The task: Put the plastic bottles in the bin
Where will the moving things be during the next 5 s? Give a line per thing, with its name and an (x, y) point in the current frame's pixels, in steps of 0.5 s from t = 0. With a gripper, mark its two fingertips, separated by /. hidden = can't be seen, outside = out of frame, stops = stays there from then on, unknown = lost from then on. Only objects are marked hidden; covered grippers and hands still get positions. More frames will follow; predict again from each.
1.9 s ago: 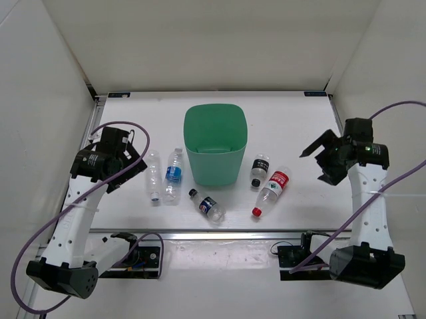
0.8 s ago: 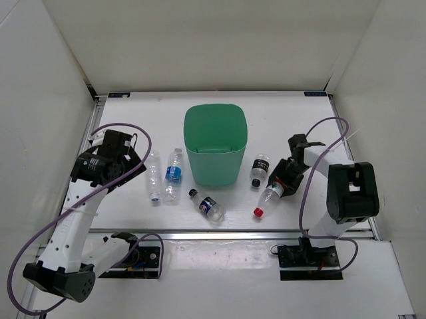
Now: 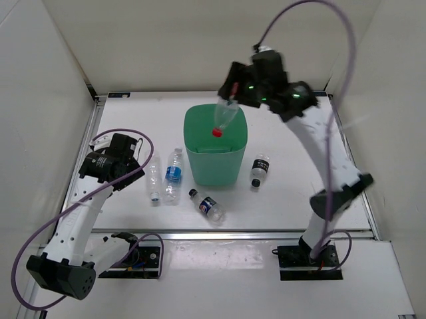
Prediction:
green plastic bin: (216, 144) (239, 140) (240, 132) (226, 122) (217, 133) (213, 139) stops
red-label bottle with red cap: (228, 107) (249, 128) hidden (240, 120) (228, 122) (225, 126) (225, 126) (224, 126) (226, 126) (226, 126) (219, 127)
small black-label bottle: (260, 170) (260, 170) (260, 170) (260, 170) (260, 170) (260, 170) (260, 170) (260, 170) (271, 155) (234, 103) (210, 141)
robot's left gripper: (111, 191)/(134, 177) (111, 188)/(134, 174) (112, 188)/(135, 176) (112, 187)/(135, 176) (112, 187)/(135, 175) (111, 188)/(134, 176) (112, 189)/(135, 177) (112, 192)/(135, 180) (113, 192)/(136, 180) (116, 190)/(138, 178) (126, 180)/(148, 169)
robot's right gripper: (220, 93)/(240, 98) (285, 121)/(303, 137) (259, 132)/(276, 144) (260, 124)/(260, 124) (248, 127)/(248, 127) (236, 127)/(261, 127) (276, 136)/(297, 148) (254, 162)/(273, 171) (269, 151)/(280, 157) (227, 72)/(244, 77) (265, 78)/(286, 86)

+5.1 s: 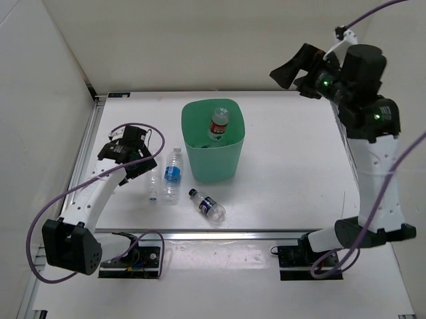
red-label bottle with red cap: (218, 127) (222, 137) (218, 147) stops
clear unlabelled bottle: (154, 176) (154, 176) (145, 123) (172, 98) (205, 141) (202, 140) (207, 139) stops
blue-label water bottle: (172, 176) (174, 176) (175, 176) (173, 176) (173, 176) (173, 176) (172, 173) (158, 144) (193, 113) (218, 124) (217, 136)
robot's left gripper: (128, 180)/(149, 169) (141, 180)/(160, 173) (136, 135)/(150, 126) (184, 86)/(201, 79) (147, 109)/(172, 99) (144, 169)/(166, 162) (158, 176)/(177, 169) (154, 168)/(167, 162) (168, 72)/(183, 65) (185, 90)/(211, 85) (107, 153)/(131, 139)
robot's right gripper: (271, 73)/(293, 81) (277, 87)/(298, 96) (281, 90)/(301, 98) (278, 102)/(298, 111) (280, 110)/(301, 119) (278, 110)/(297, 119) (277, 110)/(297, 119) (277, 110)/(297, 119) (277, 111)/(296, 120) (276, 120)/(296, 129) (229, 181)/(246, 168)

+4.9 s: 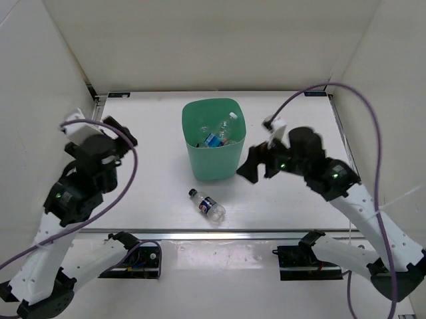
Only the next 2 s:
small dark-blue-label bottle: (208, 205) (208, 205) (208, 205) (204, 137) (199, 113)
robot's left gripper: (102, 143)/(126, 127) (107, 185)/(130, 171) (101, 187)/(125, 172) (96, 189)/(118, 172) (96, 189)/(118, 172)
robot's right gripper: (236, 170)/(254, 159) (204, 206)/(217, 189) (202, 212)/(210, 203) (188, 165)/(200, 155) (199, 130)/(220, 118)

